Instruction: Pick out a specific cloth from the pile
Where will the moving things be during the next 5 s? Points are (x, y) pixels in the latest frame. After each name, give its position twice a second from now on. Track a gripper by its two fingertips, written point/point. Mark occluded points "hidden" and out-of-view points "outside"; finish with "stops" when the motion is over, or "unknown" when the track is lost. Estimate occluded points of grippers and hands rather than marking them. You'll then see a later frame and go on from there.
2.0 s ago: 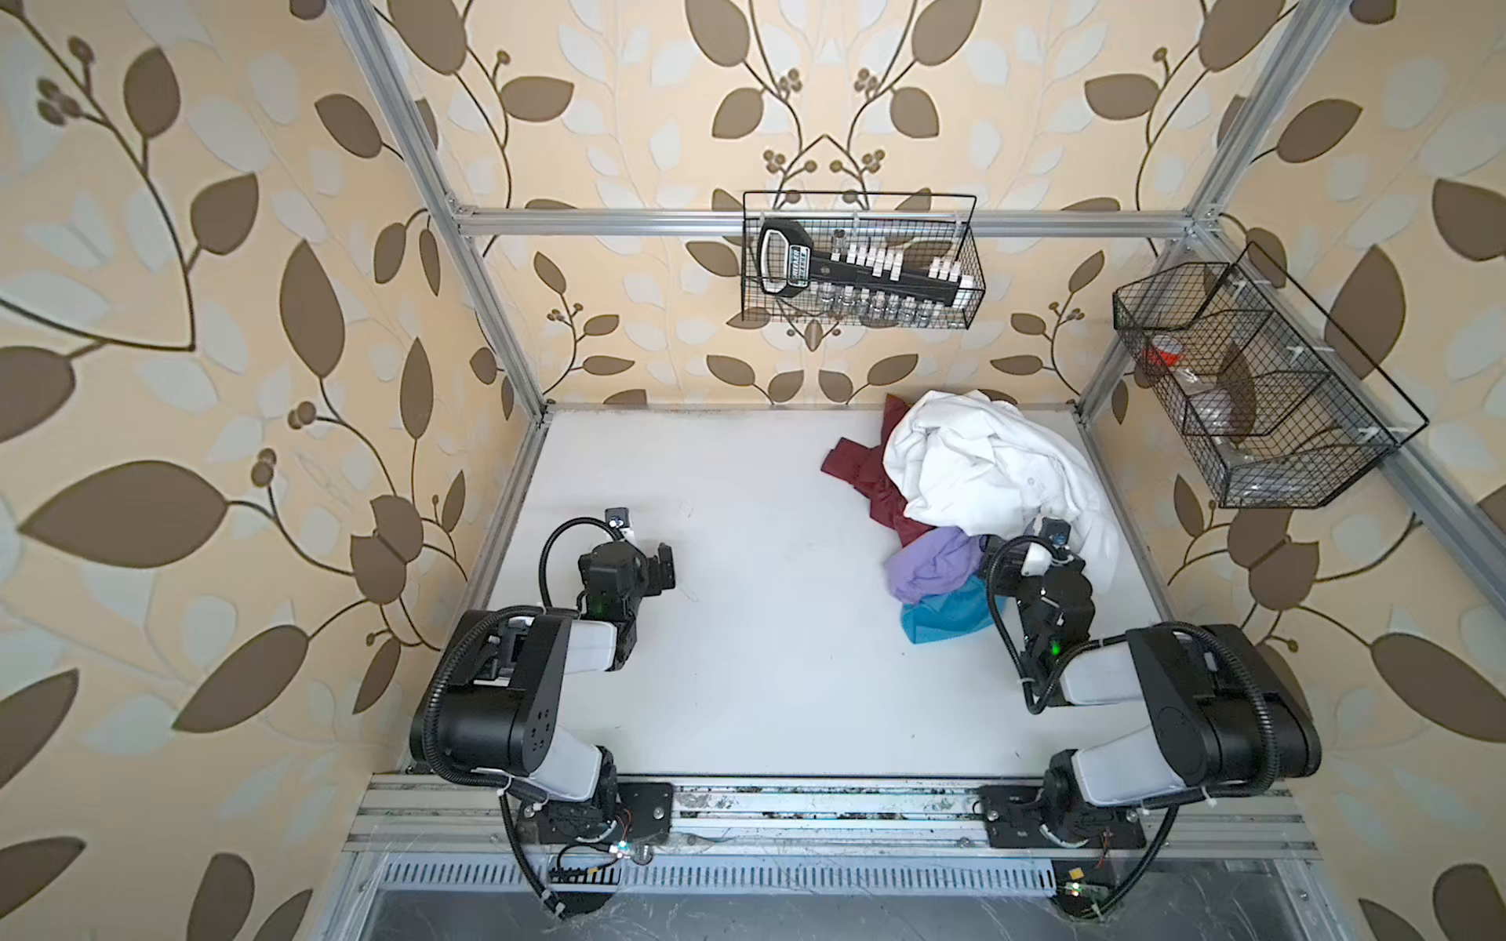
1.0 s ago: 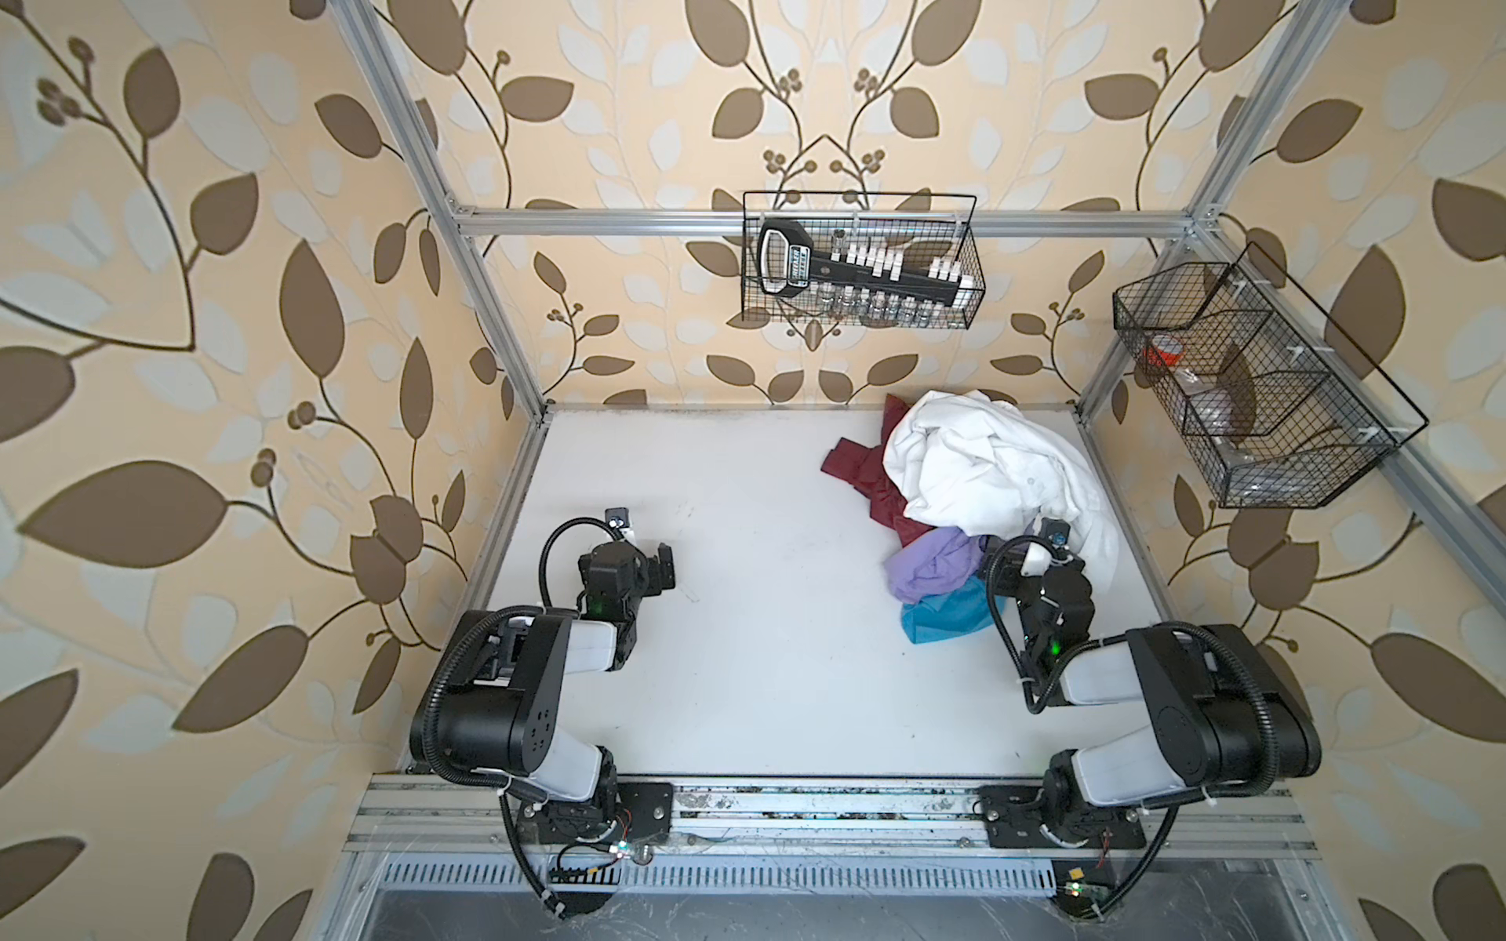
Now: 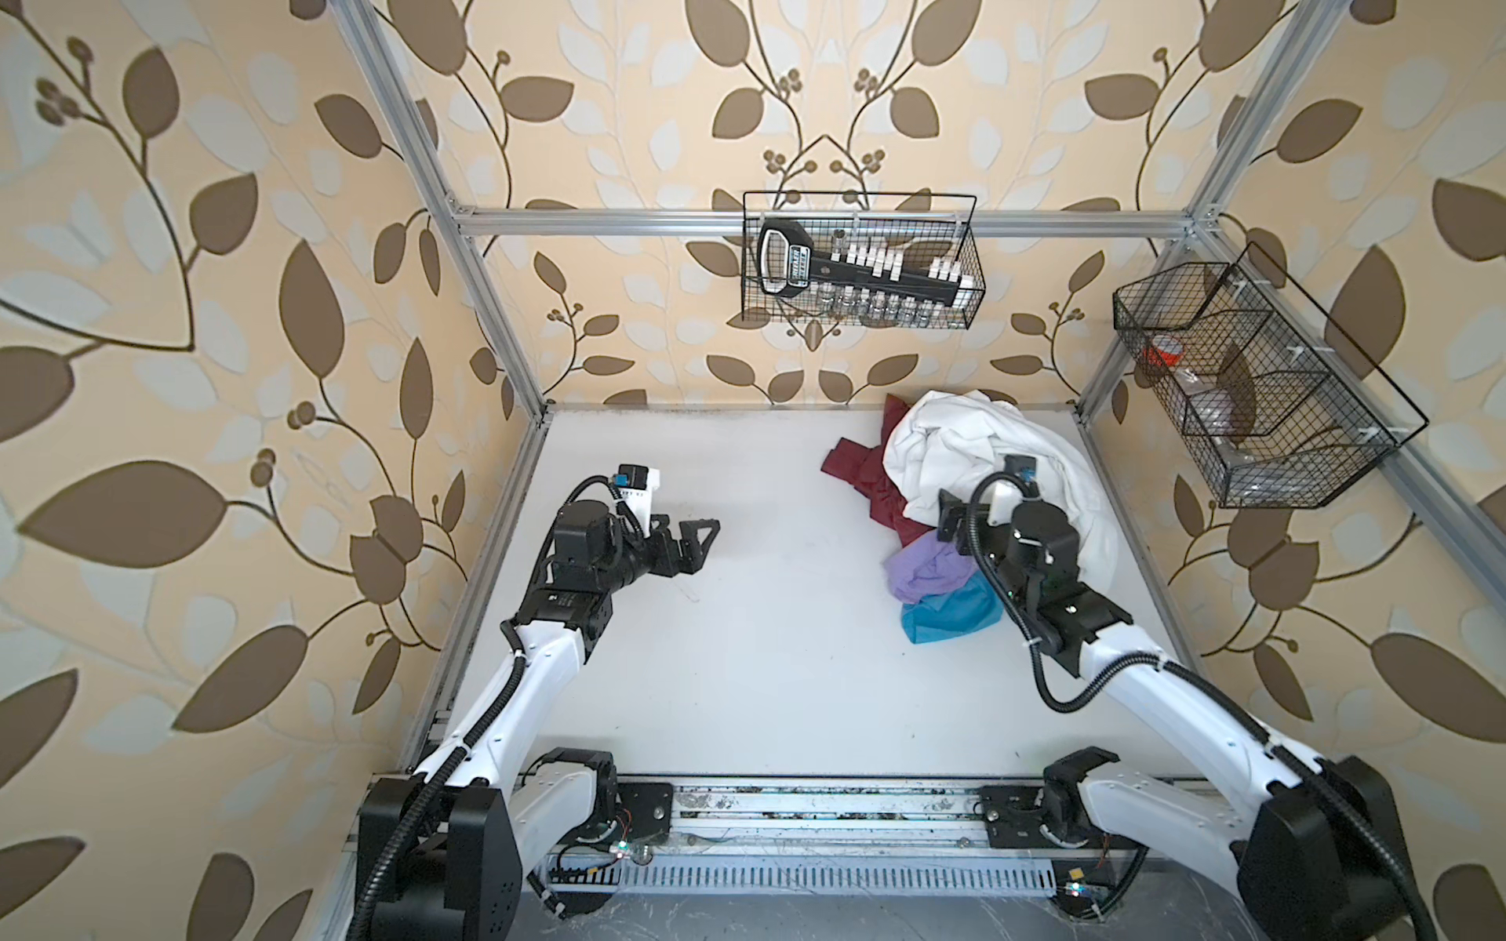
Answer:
white cloth: (1000, 478) (1000, 478) (1000, 478) (1000, 478) (1000, 478) (1000, 478) (1005, 474) (1003, 475) (1002, 475) (1005, 473) (1024, 456)
left gripper: (666, 515)/(718, 522) (705, 541)/(746, 559) (718, 548)/(755, 571) stops
right gripper: (941, 492)/(984, 487) (858, 527)/(885, 511) (835, 532)/(859, 513) (857, 523)/(883, 506) (857, 531)/(883, 515) (862, 524)/(888, 507) (874, 513)/(897, 499) (867, 521)/(890, 507) (870, 522)/(887, 513) (884, 516)/(892, 511) (890, 470)/(897, 466)

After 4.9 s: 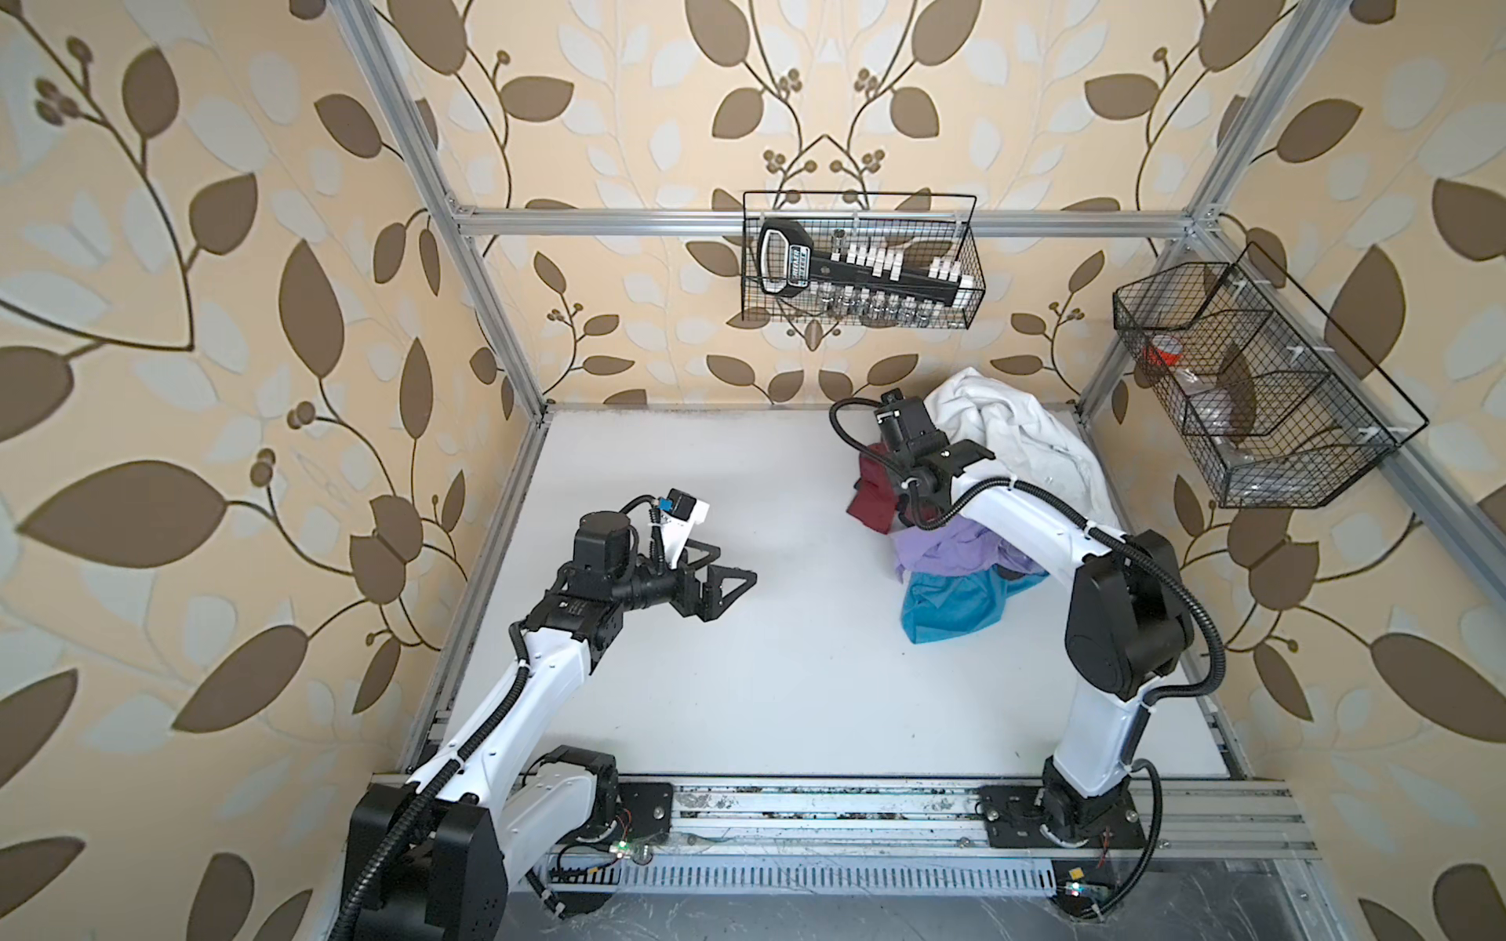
maroon cloth: (899, 473) (913, 454) (917, 415) (893, 396) (860, 357) (820, 381) (792, 473) (814, 510) (821, 525) (806, 529) (764, 541)
white cloth: (1021, 459) (1031, 449) (1025, 485) (1022, 512) (1017, 515) (1014, 513) (1017, 508) stops
purple cloth: (960, 543) (965, 543) (956, 550) (950, 551) (947, 547) (941, 532) (932, 512) (934, 502) stops
dark gray cloth: hidden (897, 494) (900, 496) (911, 500) (911, 496) (910, 484) (909, 453) (926, 443) stops
left gripper: (720, 550)/(758, 574) (720, 550)/(758, 574) (720, 550)/(758, 574) (720, 550)/(758, 574) (720, 550)/(758, 574) (709, 545)/(750, 568) (689, 539)/(739, 557) stops
right gripper: (889, 482)/(897, 478) (892, 438)/(899, 433) (888, 376)/(895, 371) (876, 321)/(883, 314) (861, 285)/(868, 276) (827, 304)/(834, 296) (804, 388)/(811, 382) (824, 464)/(831, 459) (826, 508)/(833, 503) (797, 521)/(804, 516) (750, 529)/(757, 523)

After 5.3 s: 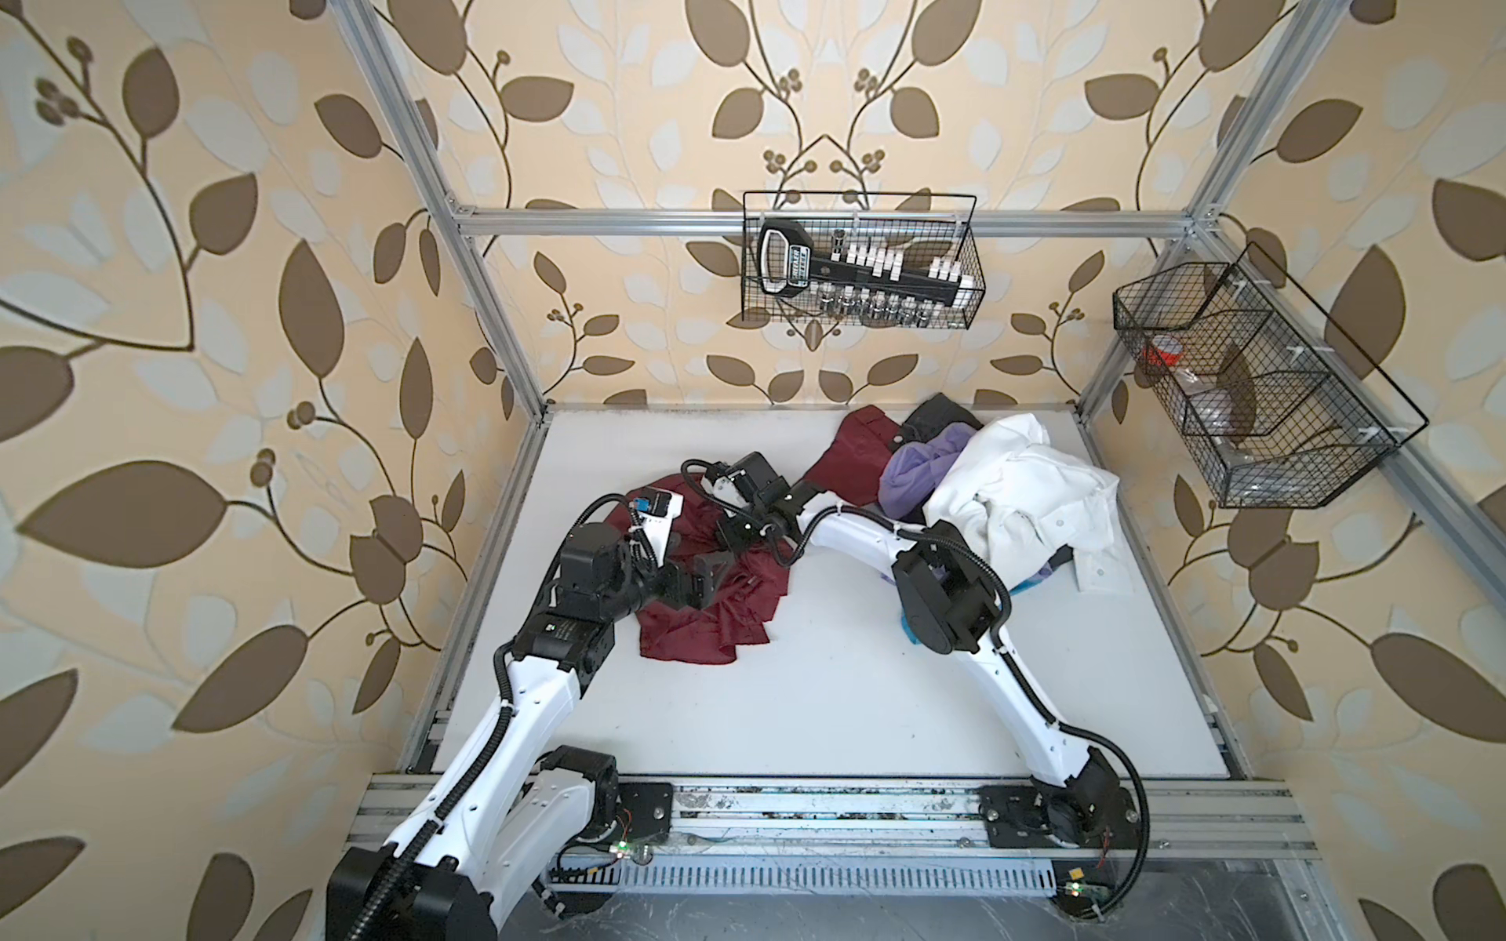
maroon cloth: (737, 550) (697, 548) (686, 515) (674, 469) (677, 493) (685, 551) (678, 560) (685, 558) (693, 560) (708, 559) (715, 558)
left gripper: (682, 539)/(734, 558) (673, 541)/(725, 558) (668, 540)/(721, 555) (664, 539)/(718, 553) (664, 539)/(718, 553) (664, 539)/(718, 553) (664, 539)/(718, 552) (664, 539)/(718, 550) (666, 539)/(720, 550) (658, 539)/(711, 548) (635, 550)/(685, 554)
right gripper: (722, 534)/(730, 527) (701, 522)/(708, 515) (674, 488)/(679, 481) (646, 441)/(649, 435) (671, 454)/(673, 448) (695, 510)/(695, 502) (689, 521)/(685, 510) (698, 504)/(690, 489) (701, 500)/(692, 483) (743, 506)/(728, 480) (867, 525)/(879, 507)

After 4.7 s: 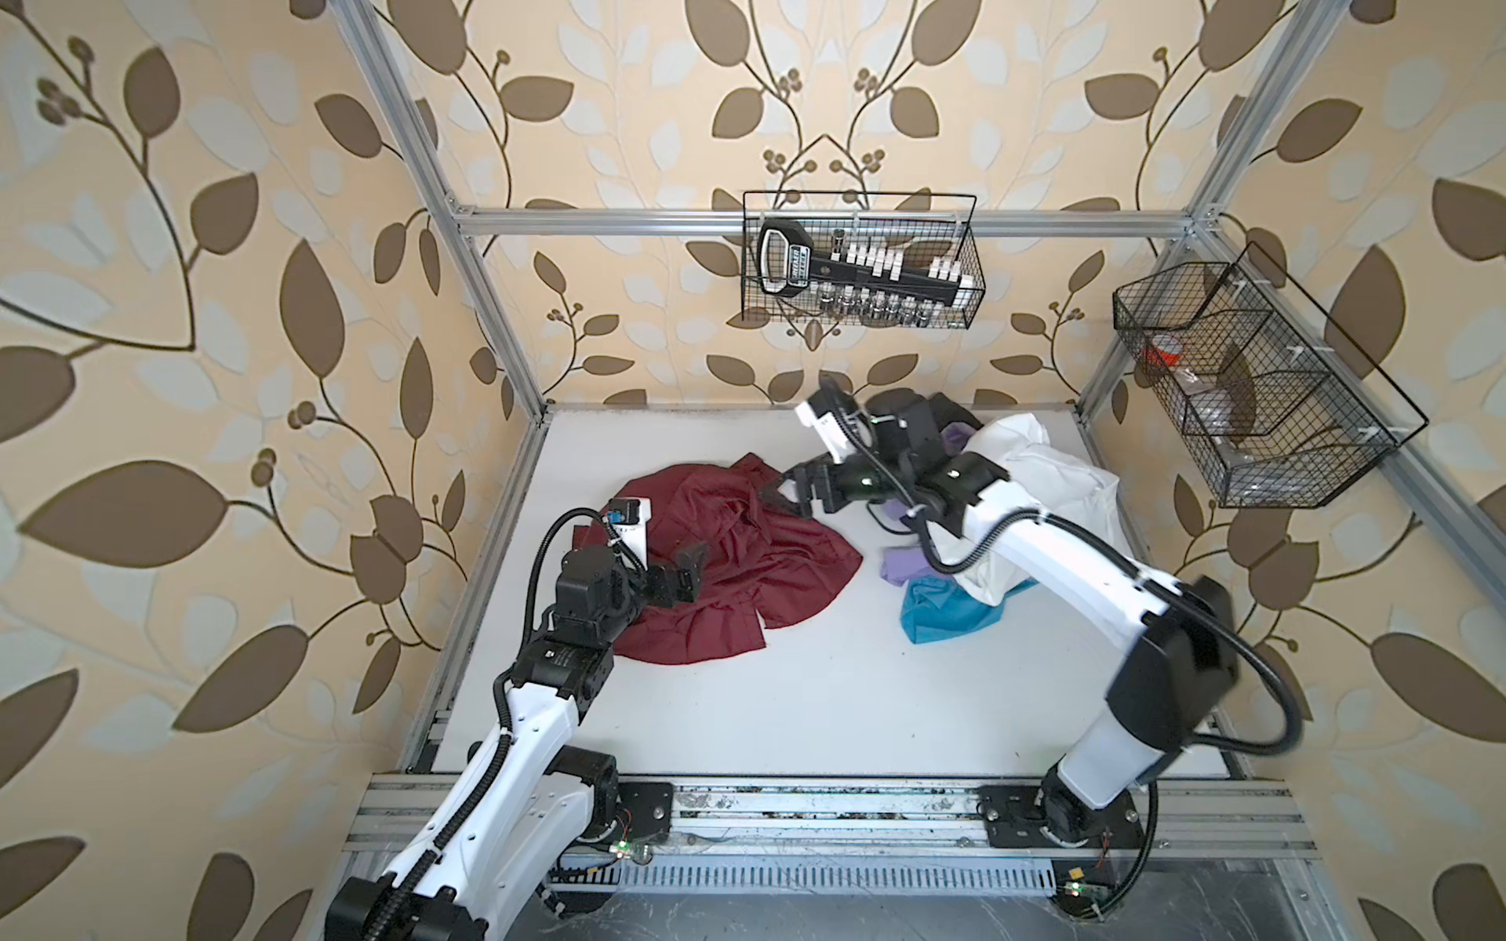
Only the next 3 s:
left gripper: (652, 539)/(704, 546) (621, 559)/(668, 560) (623, 570)/(666, 568) (630, 559)/(670, 559) (631, 554)/(669, 554) stops
right gripper: (774, 513)/(760, 482) (949, 536)/(983, 528) (984, 535)/(1022, 534) stops

